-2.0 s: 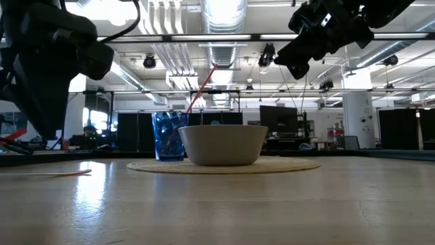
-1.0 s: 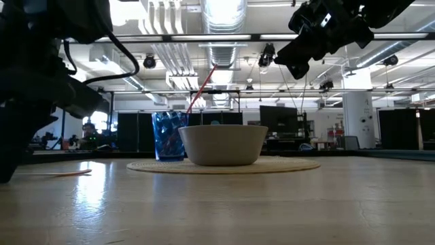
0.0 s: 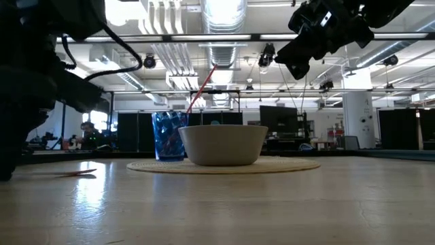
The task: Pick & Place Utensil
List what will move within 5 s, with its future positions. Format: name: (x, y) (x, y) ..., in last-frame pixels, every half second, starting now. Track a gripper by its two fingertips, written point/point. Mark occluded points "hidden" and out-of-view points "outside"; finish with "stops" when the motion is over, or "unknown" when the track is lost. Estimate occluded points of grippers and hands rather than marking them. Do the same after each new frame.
metal spoon with red handle: (37, 174) (79, 143) (122, 113) (154, 86) (185, 59) (191, 52) stops
robot's left gripper: (1, 164)/(1, 164) (62, 139)/(62, 139) (135, 94)/(135, 94) (184, 52)/(184, 52) (197, 35)/(197, 35) stops
robot's right gripper: (278, 55)/(276, 59) (282, 44)/(279, 50) (298, 16)/(291, 23) outside (270, 7)/(264, 18) (246, 0)/(243, 12) (219, 15)/(220, 25) (205, 21)/(209, 30) (205, 10)/(210, 23) (196, 23)/(200, 31) (198, 27)/(198, 27)

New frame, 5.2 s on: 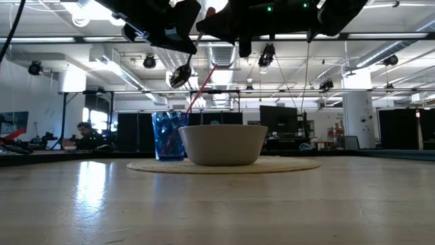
metal spoon with red handle: (191, 54) (199, 59) (223, 58) (253, 63) (257, 87) (249, 107) (245, 120) (245, 125) (245, 129) (246, 131) hidden
robot's left gripper: (194, 36)/(195, 36) (194, 37)/(200, 37) (187, 25)/(197, 23) stops
robot's right gripper: (198, 28)/(198, 28) (200, 36)/(200, 36) (221, 29)/(221, 29) (248, 39)/(248, 39) (252, 65)/(252, 65) (244, 87)/(244, 87) (239, 104)/(239, 104) (236, 109)/(236, 109) (241, 114)/(241, 114) stops

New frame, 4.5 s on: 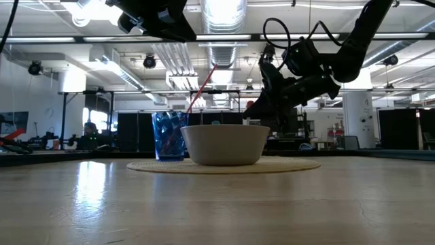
robot's left gripper: (184, 26)/(195, 24) (184, 26)/(195, 24) (184, 26)/(195, 24) (184, 26)/(195, 24) (182, 26)/(191, 23) (162, 12)/(163, 12) (141, 26)/(141, 26) (122, 39)/(122, 39) (110, 48)/(110, 48) (105, 58)/(105, 58) (106, 51)/(106, 51)
robot's right gripper: (242, 117)/(242, 117) (242, 117)/(242, 117) (244, 122)/(246, 125) (243, 119)/(246, 126) (244, 99)/(245, 107) (251, 54)/(249, 61) outside/(276, 4) outside (317, 11)/(317, 11) (323, 40)/(323, 40) (340, 48)/(340, 48)

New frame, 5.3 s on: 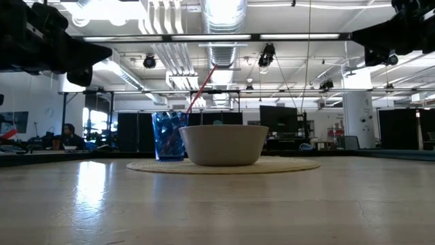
robot's left gripper: (109, 46)/(109, 46) (106, 46)/(106, 46) (104, 55)/(104, 55) (102, 70)/(102, 70) stops
robot's right gripper: (350, 39)/(350, 39) (346, 62)/(346, 62) stops

